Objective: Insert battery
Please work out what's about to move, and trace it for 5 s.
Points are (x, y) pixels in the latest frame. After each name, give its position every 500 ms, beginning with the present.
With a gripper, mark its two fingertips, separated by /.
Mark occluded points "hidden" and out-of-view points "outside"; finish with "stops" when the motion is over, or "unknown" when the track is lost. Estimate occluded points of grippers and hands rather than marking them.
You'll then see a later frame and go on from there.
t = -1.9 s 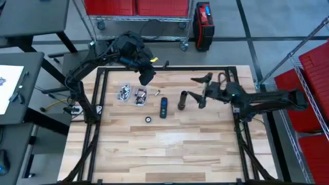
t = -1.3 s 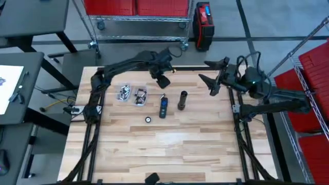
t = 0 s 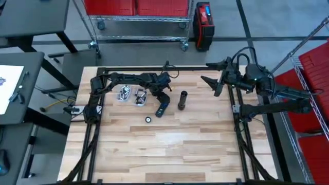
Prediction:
silver battery: hidden hidden hidden (182, 66) (183, 68) (184, 69) (184, 70) (184, 71) (184, 71) stops
left gripper: (163, 98)/(171, 91) (164, 92)/(169, 88) (172, 78)/(173, 76) (183, 68)/(183, 65) (184, 70)/(184, 67) (185, 71)/(185, 68) (185, 73)/(185, 69) (185, 73)/(185, 69) (184, 73)/(185, 70) (183, 74)/(184, 69) (182, 76)/(184, 68)
right gripper: (200, 77)/(206, 64) (201, 76)/(206, 64) (197, 76)/(202, 65) (191, 80)/(194, 69) (187, 78)/(190, 69) (183, 77)/(186, 70) (180, 76)/(184, 70) (180, 76)/(183, 71) (180, 76)/(183, 72) stops

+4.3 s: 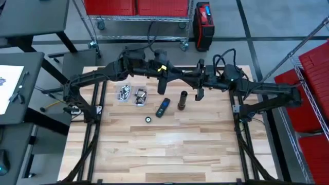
silver battery: (183, 72) (183, 72) (181, 74) (182, 74) (182, 73) (183, 58) (184, 49) (183, 52) (183, 53) (186, 50) (190, 47)
left gripper: (184, 75)/(184, 71) (182, 74)/(183, 66) (182, 78)/(185, 70) (184, 78)/(186, 71) (186, 78)/(187, 72) (186, 60)/(186, 57) (187, 50)/(186, 47) (187, 49)/(186, 45) stops
right gripper: (180, 77)/(182, 73) (180, 78)/(182, 74) (180, 78)/(182, 75) (180, 78)/(182, 75) (180, 78)/(182, 75) (186, 74)/(187, 64) (183, 65)/(189, 54) (180, 57)/(189, 49) (179, 55)/(188, 48) (183, 53)/(189, 46) (188, 49)/(192, 45)

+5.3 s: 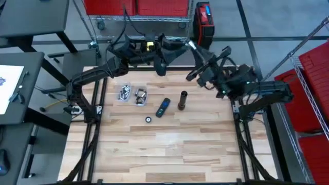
silver battery: (192, 45) (212, 40) (211, 55) (199, 72) (192, 75) (180, 78) (180, 77) (181, 68) (180, 63) stops
left gripper: (188, 48)/(186, 43) (172, 51)/(169, 42) (163, 64)/(161, 55) (166, 77)/(165, 68) (179, 82)/(180, 71) (181, 82)/(182, 73) (181, 78)/(182, 75) (182, 70)/(182, 66) (182, 66)/(182, 62) stops
right gripper: (191, 47)/(194, 44) (212, 43)/(215, 40) (211, 57)/(214, 54) (200, 74)/(201, 71) (193, 77)/(195, 73) (182, 81)/(183, 77) (181, 79)/(182, 75) (186, 69)/(187, 60) (184, 62)/(185, 49) (180, 63)/(180, 50) (179, 66)/(177, 54)

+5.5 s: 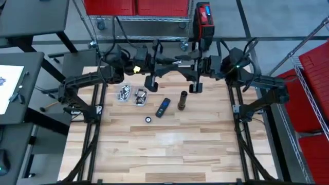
silver battery: (177, 63) (182, 60) (189, 59) (207, 62) (207, 66) (207, 68) (207, 68) (203, 73) (198, 77) (194, 77) (193, 78)
dark cylindrical flashlight body: (182, 100) (182, 100) (182, 100) (182, 100) (182, 100) (182, 100) (182, 100) (186, 96) (189, 91) (192, 88) (191, 88)
left gripper: (178, 66)/(179, 61) (179, 68)/(181, 61) (179, 72)/(180, 63) (172, 85)/(169, 77) (174, 100)/(172, 92) (178, 104)/(178, 96) (181, 105)/(182, 98) (186, 99)/(186, 92) (190, 94)/(190, 87) (193, 91)/(193, 85) (193, 91)/(193, 85)
right gripper: (177, 68)/(175, 57) (180, 64)/(179, 56) (186, 60)/(187, 56) (206, 61)/(207, 56) (206, 66)/(206, 61) (205, 67)/(205, 63) (205, 67)/(206, 63) (200, 71)/(201, 68) (195, 76)/(196, 72) (192, 75)/(194, 72) (191, 79)/(193, 75)

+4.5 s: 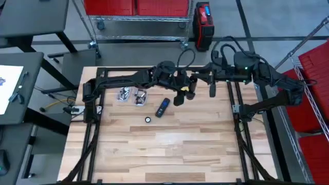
silver battery: (194, 77) (193, 78) (194, 78) (194, 79) (192, 83) (193, 89) (194, 88) (194, 85) (194, 82) (193, 84) (192, 85)
dark cylindrical flashlight body: (192, 88) (191, 88) (191, 88) (192, 88) (190, 94) (191, 99) stops
left gripper: (193, 91)/(193, 85) (193, 91)/(193, 85) (193, 91)/(193, 85) (193, 91)/(193, 85) (191, 97)/(192, 90) (190, 102)/(193, 95) stops
right gripper: (192, 75)/(194, 72) (191, 79)/(193, 75) (194, 82)/(195, 75) (197, 85)/(198, 74) (196, 89)/(195, 78) (193, 93)/(191, 85) (195, 92)/(193, 86) (195, 88)/(193, 83) (194, 84)/(193, 80) stops

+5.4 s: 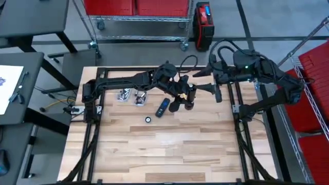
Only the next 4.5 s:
silver battery: (191, 86) (192, 78) (192, 77) (193, 77) (193, 78) hidden hidden hidden hidden hidden
dark cylindrical flashlight body: (191, 97) (191, 88) (191, 86) (192, 86) (192, 86) (192, 86) (192, 86) (189, 87) stops
left gripper: (190, 100)/(193, 93) (192, 91)/(191, 85) (193, 89)/(191, 83) (193, 89)/(191, 83) (193, 89)/(191, 83) (193, 89)/(191, 83) (193, 89)/(191, 83) (190, 90)/(189, 84) stops
right gripper: (194, 86)/(193, 76) (193, 82)/(192, 73) (194, 81)/(193, 73) (193, 80)/(192, 73) (191, 80)/(190, 74) (191, 80)/(190, 76) (194, 74)/(193, 70) (213, 75)/(212, 72) (205, 95)/(204, 91) (207, 98)/(207, 94)

